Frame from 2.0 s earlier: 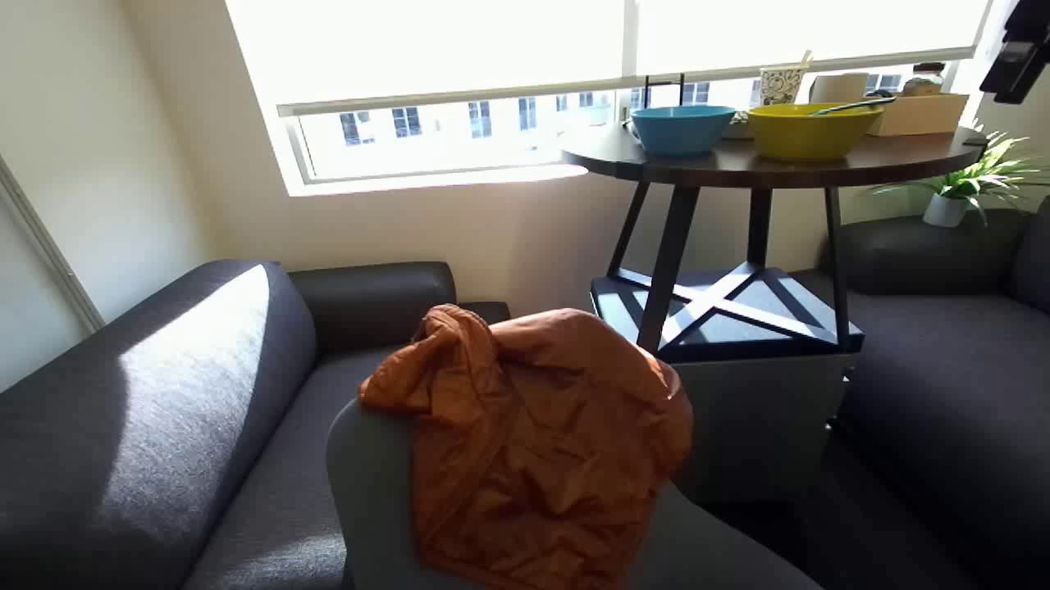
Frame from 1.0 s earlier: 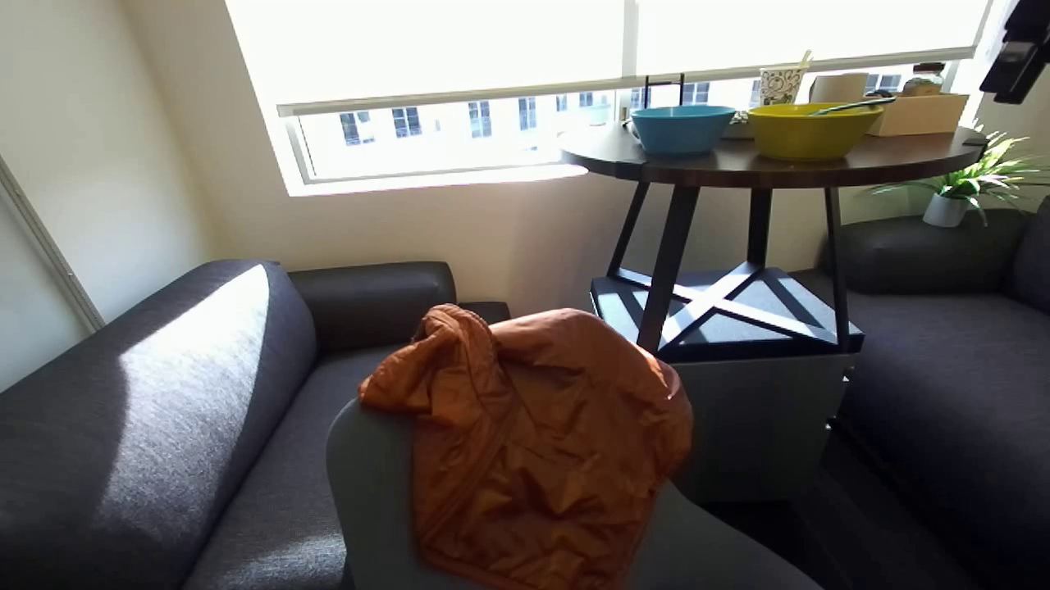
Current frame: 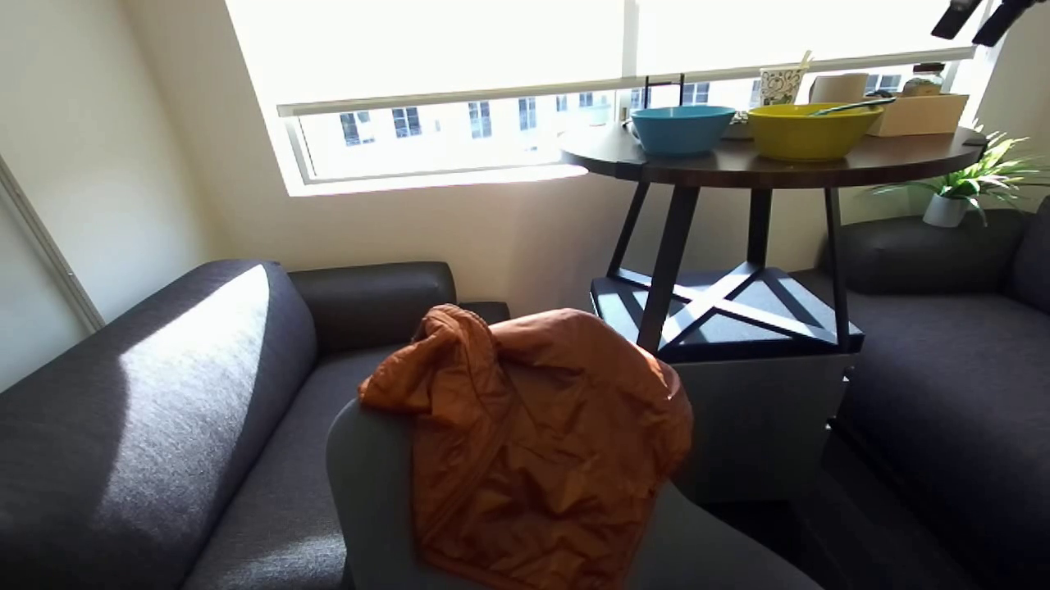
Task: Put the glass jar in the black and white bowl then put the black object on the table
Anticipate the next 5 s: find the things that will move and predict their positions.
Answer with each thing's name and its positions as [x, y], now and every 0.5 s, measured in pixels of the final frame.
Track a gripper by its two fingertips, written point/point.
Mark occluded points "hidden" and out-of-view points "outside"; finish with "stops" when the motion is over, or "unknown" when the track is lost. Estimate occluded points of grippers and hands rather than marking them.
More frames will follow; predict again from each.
gripper: [979, 45]/[940, 39] outside outside outside outside/[858, 1] [925, 38]/[871, 52] [957, 44]/[895, 57] [984, 61]/[918, 68] [967, 55]/[904, 62] [965, 59]/[904, 66] [956, 65]/[899, 71]

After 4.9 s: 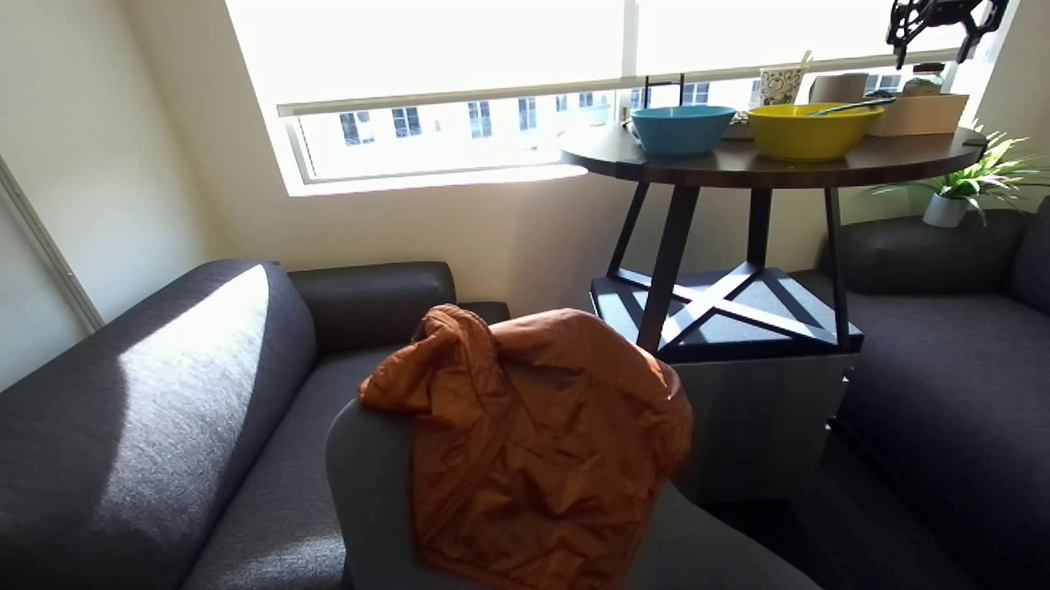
glass jar: [920, 95] [921, 95] [925, 88] [926, 49] [925, 13] [789, 3] [781, 11] [764, 41] [746, 86] [742, 96] [741, 101]
gripper: [958, 62]/[900, 69] [947, 77]/[907, 81] [945, 73]/[912, 77] [952, 31]/[917, 35] outside outside outside [775, 30]/[749, 30] [761, 66]/[736, 68] [754, 83]/[728, 85] [757, 89]/[728, 91]

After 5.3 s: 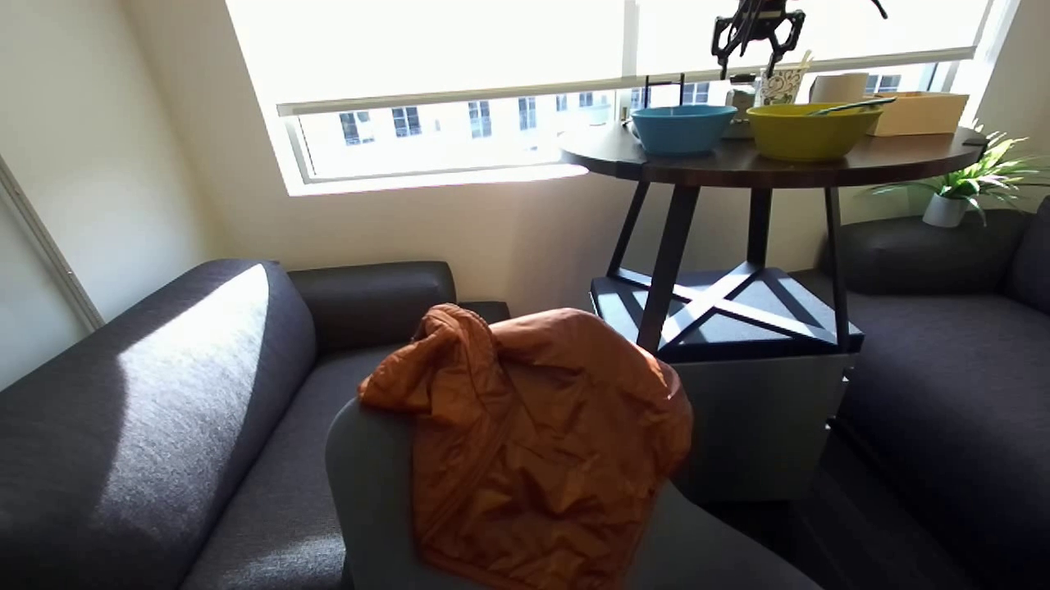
light wooden box: [915, 113] [915, 113] [915, 113] [915, 113] [915, 113] [915, 113] [915, 113] [923, 114] [931, 115] stops
gripper: [767, 75]/[725, 78] [821, 24]/[768, 22] [902, 14]/[846, 7] [901, 13]/[845, 5] [927, 36]/[866, 37] [936, 84]/[875, 87] [923, 88]/[869, 86] [909, 105]/[862, 101] [897, 107]/[875, 105] [917, 89]/[899, 87] [939, 89]/[896, 86]

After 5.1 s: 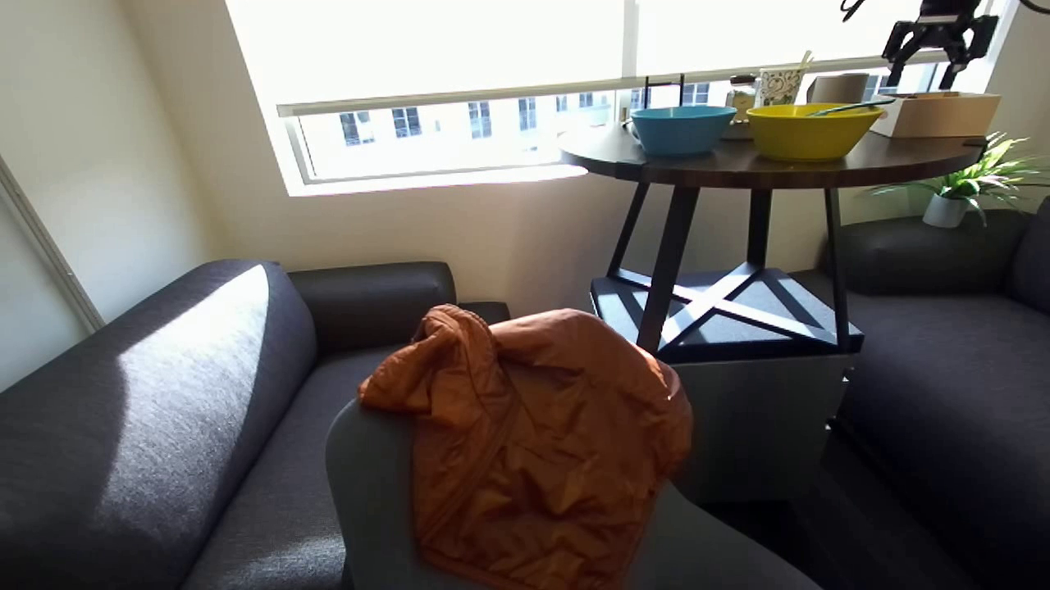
gripper: [942, 89]/[895, 87] [949, 97]/[900, 97] [921, 111]/[896, 111] [915, 72]/[914, 72] [934, 20]/[917, 20] [938, 87]/[891, 86] [947, 106]/[897, 105] [918, 112]/[899, 112] [912, 105]/[906, 105] [935, 25]/[929, 25] outside

